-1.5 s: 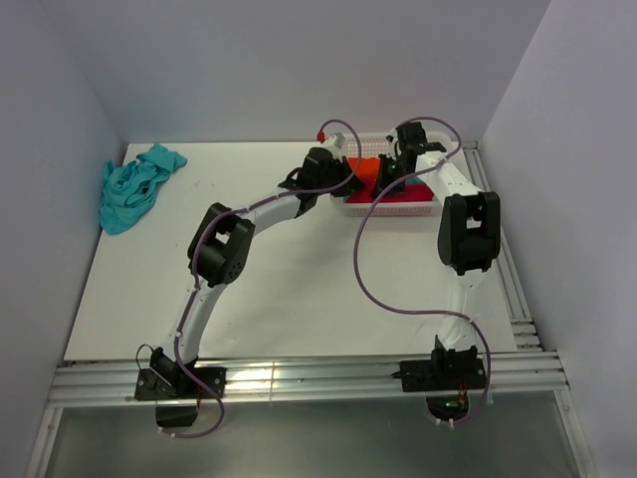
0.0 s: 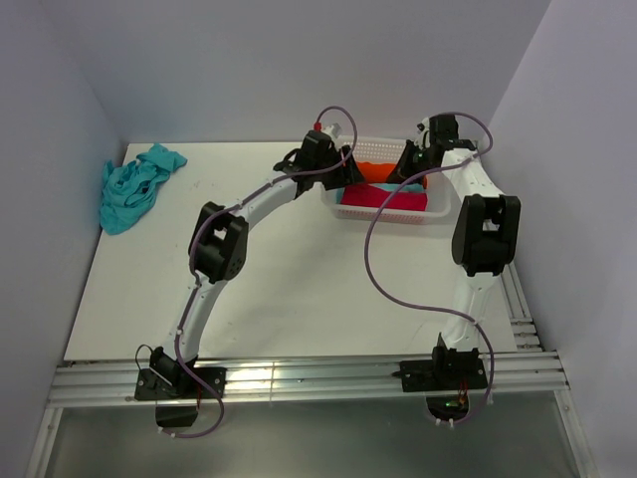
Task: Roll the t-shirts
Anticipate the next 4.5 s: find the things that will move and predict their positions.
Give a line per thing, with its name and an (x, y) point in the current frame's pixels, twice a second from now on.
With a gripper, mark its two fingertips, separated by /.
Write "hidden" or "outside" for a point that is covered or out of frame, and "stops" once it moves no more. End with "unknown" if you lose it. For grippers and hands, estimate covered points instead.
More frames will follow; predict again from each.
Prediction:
white perforated basket: (387, 180) (384, 180) (381, 179) (380, 179) (381, 179) (384, 179) (387, 179) (398, 180) (418, 179) (420, 179)
orange rolled t-shirt: (385, 174) (383, 174) (380, 173) (379, 173) (380, 173) (382, 173) (385, 173) (394, 173) (411, 173) (413, 173)
light blue rolled t-shirt: (381, 190) (379, 190) (377, 189) (376, 189) (377, 189) (380, 189) (384, 189) (393, 189) (413, 188) (415, 188)
crimson rolled t-shirt: (384, 198) (381, 198) (380, 198) (379, 198) (380, 198) (383, 198) (386, 198) (396, 199) (416, 197) (419, 197)
robot's left gripper: (349, 185)/(364, 181) (332, 179)/(351, 176) (298, 172)/(312, 168) (304, 199)/(313, 196) (312, 197)/(320, 194) (316, 196)/(323, 193) (318, 194)/(326, 192) (329, 193)/(336, 191) (356, 203)/(364, 200) (295, 195)/(322, 185)
robot's right gripper: (387, 181)/(387, 181) (370, 179)/(370, 179) (352, 187)/(352, 187) (345, 193)/(345, 193) (348, 176)/(348, 176) (353, 204)/(353, 204) (352, 187)/(352, 187) (358, 195)/(358, 195) (426, 142)/(432, 146) (409, 191)/(434, 205)

